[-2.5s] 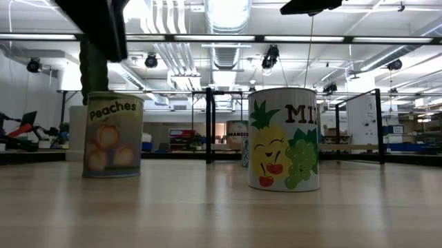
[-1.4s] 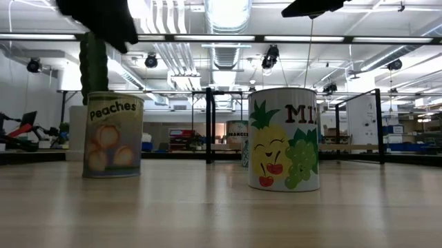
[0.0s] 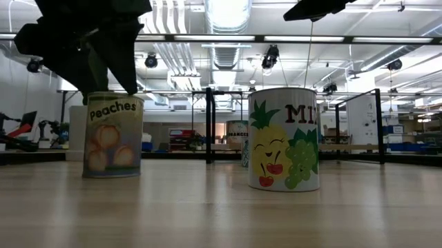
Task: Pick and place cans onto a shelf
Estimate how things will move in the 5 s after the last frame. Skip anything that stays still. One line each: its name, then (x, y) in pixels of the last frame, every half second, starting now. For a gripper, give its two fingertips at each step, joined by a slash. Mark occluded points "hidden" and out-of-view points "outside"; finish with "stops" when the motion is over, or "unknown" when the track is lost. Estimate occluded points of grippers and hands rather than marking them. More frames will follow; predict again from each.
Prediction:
peaches can: (113, 134) (114, 134) (116, 134) (117, 134) (116, 130) (120, 131) (127, 133) (131, 135) stops
robot's left gripper: (100, 100)/(131, 93) (107, 101)/(138, 94) (109, 103)/(140, 95) (106, 116)/(138, 112) (106, 120)/(133, 117) (112, 102)/(141, 92) (121, 112)/(150, 106) (121, 106)/(148, 99) (145, 54)/(149, 45) outside outside
robot's right gripper: (285, 18)/(285, 18) (285, 18)/(285, 18) (286, 20)/(286, 20) (286, 20)/(286, 20) (286, 21)/(286, 21) (286, 21)/(286, 21) (287, 22)/(287, 22) (287, 22)/(287, 22) (281, 14)/(281, 14) (245, 13)/(245, 14) (199, 30)/(200, 31)

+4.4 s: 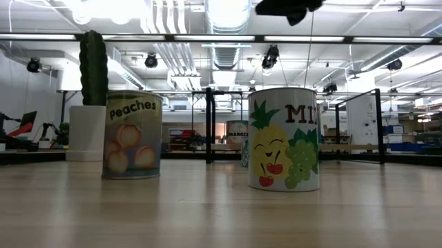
peaches can: (133, 134) (133, 134) (133, 134) (133, 134) (133, 134) (131, 134) (143, 118) (182, 77) (221, 36) (267, 51) (291, 71)
robot's right gripper: (256, 12)/(256, 12) (205, 26)/(205, 26) (174, 42)/(174, 42) (152, 68)/(155, 70) (134, 79)/(154, 89) (134, 113)/(154, 114) (138, 109)/(152, 110) (170, 58)/(175, 65) (227, 5)/(225, 18) (272, 37)/(277, 41) (297, 63)/(304, 67)

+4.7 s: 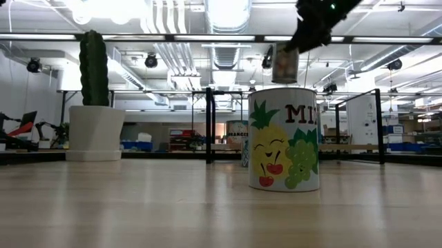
peaches can: (285, 63) (294, 76) (304, 90) (313, 103) (316, 112) (318, 117) (318, 118) hidden hidden hidden (311, 126)
robot's right gripper: (286, 49)/(292, 53) (301, 69)/(308, 72) (300, 74)/(309, 78) (310, 90)/(322, 92) (315, 100)/(327, 100) (314, 107)/(327, 106) (316, 109)/(327, 108) (317, 111)/(328, 109) (305, 97)/(314, 97) (294, 113)/(301, 111) (300, 116)/(306, 115)

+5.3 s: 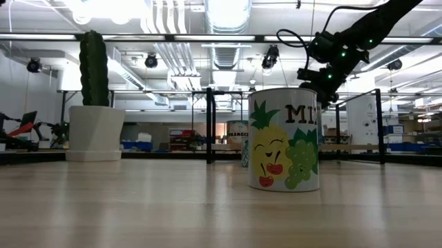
robot's right gripper: (299, 117)/(306, 116) (299, 117)/(307, 115) (302, 102)/(309, 102) (298, 87)/(306, 90) (296, 100)/(296, 100) (294, 112)/(294, 112) (293, 110)/(293, 110) (292, 104)/(292, 104) (303, 82)/(303, 82) (308, 101)/(308, 101) (306, 106)/(306, 106)

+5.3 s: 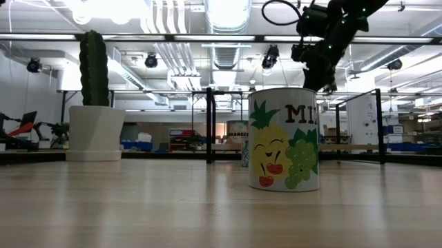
robot's right gripper: (302, 99)/(302, 99) (292, 91)/(292, 91) (295, 105)/(295, 105) (294, 109)/(294, 109) (293, 109)/(293, 109) (285, 78)/(285, 78) (278, 91)/(278, 91) (270, 90)/(270, 90) (267, 108)/(267, 108) (269, 108)/(269, 108) (269, 56)/(269, 56)

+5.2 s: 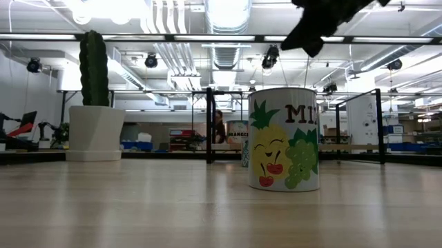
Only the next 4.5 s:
robot's right gripper: (281, 48)/(281, 48) (298, 102)/(298, 102) (276, 129)/(276, 129) (260, 126)/(270, 121) (259, 150)/(271, 140) (254, 155)/(263, 149) (251, 113)/(256, 112) (254, 114)/(258, 112) (260, 153)/(265, 142) (261, 149)/(265, 141)

